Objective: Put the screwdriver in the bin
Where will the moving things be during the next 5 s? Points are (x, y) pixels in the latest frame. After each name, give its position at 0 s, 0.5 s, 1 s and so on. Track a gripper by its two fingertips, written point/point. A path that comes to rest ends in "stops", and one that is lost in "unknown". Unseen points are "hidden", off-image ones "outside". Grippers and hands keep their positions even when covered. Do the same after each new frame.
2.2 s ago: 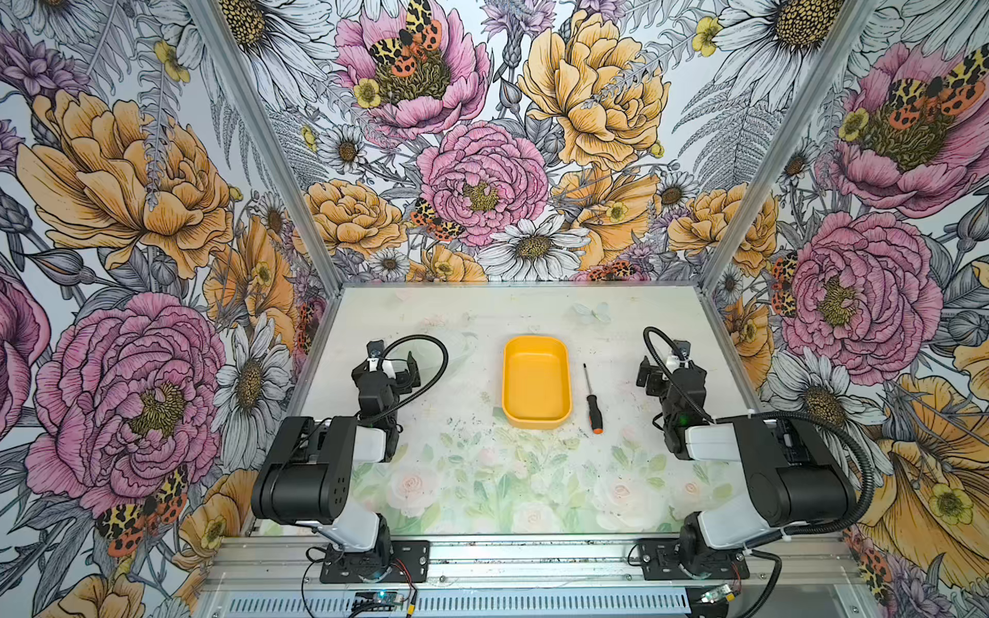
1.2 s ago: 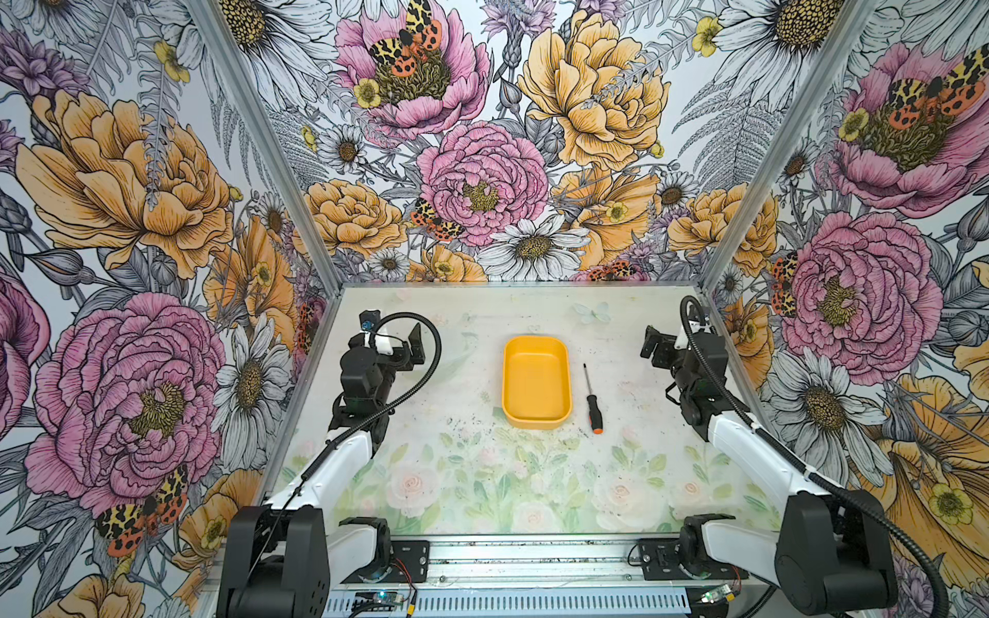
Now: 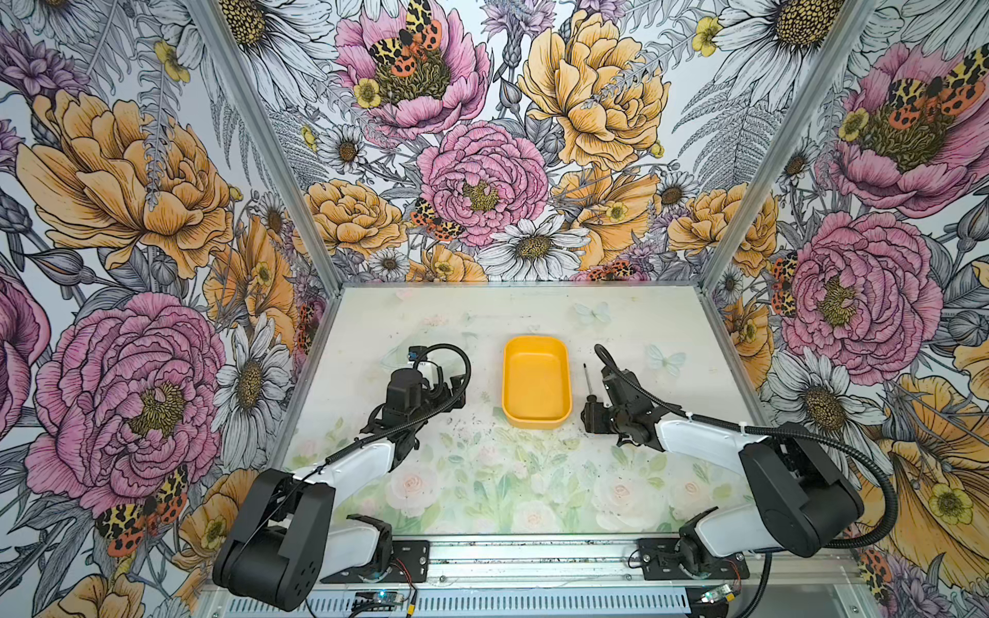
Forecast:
black and orange screwdriver: (592, 402) (592, 401) (593, 395) (597, 364) (576, 340) (552, 345) hidden hidden hidden hidden hidden
right gripper: (583, 417)/(604, 411) (587, 415)/(601, 413) (589, 410)/(602, 408) (590, 381)/(604, 379) (568, 357)/(583, 356) (537, 369)/(551, 368) (529, 383)/(542, 381) (529, 390)/(542, 388) (529, 394)/(542, 393) stops

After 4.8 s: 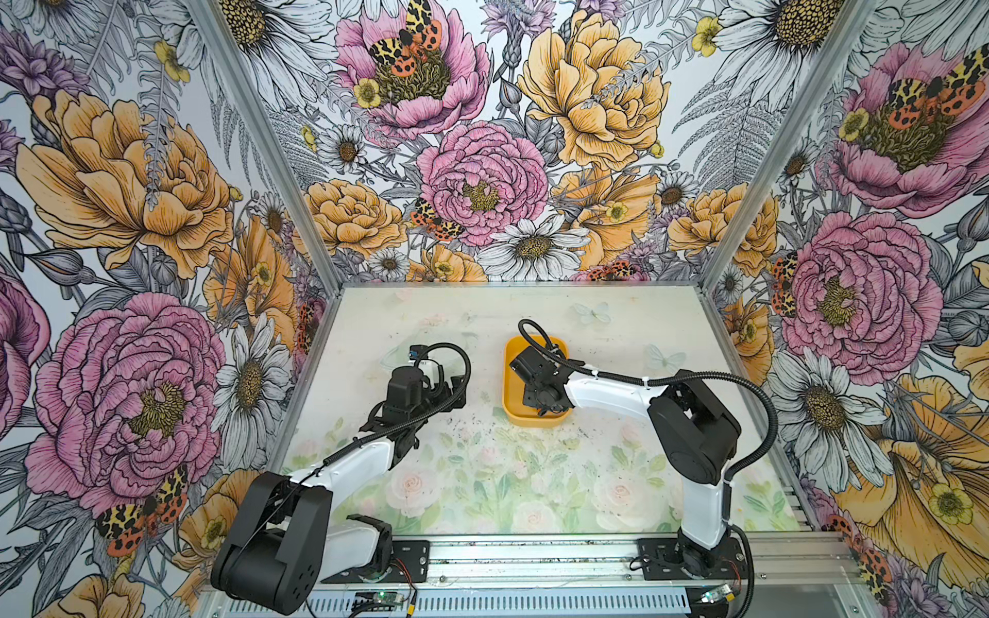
left gripper: (436, 372)/(467, 377) (436, 372)/(467, 377) (436, 372)/(467, 377) (436, 372)/(467, 377) (434, 368)/(466, 372) (426, 358)/(461, 360) (394, 345)/(437, 343) (376, 359)/(418, 357) (372, 362)/(414, 360) (367, 358)/(413, 355) (365, 357)/(413, 354)
right gripper: (530, 397)/(544, 396) (529, 398)/(546, 397) (526, 398)/(550, 396) (524, 396)/(551, 394) (540, 378)/(565, 373) (589, 364)/(613, 357) (637, 366)/(665, 363) (644, 364)/(676, 363) (646, 360)/(682, 360) stops

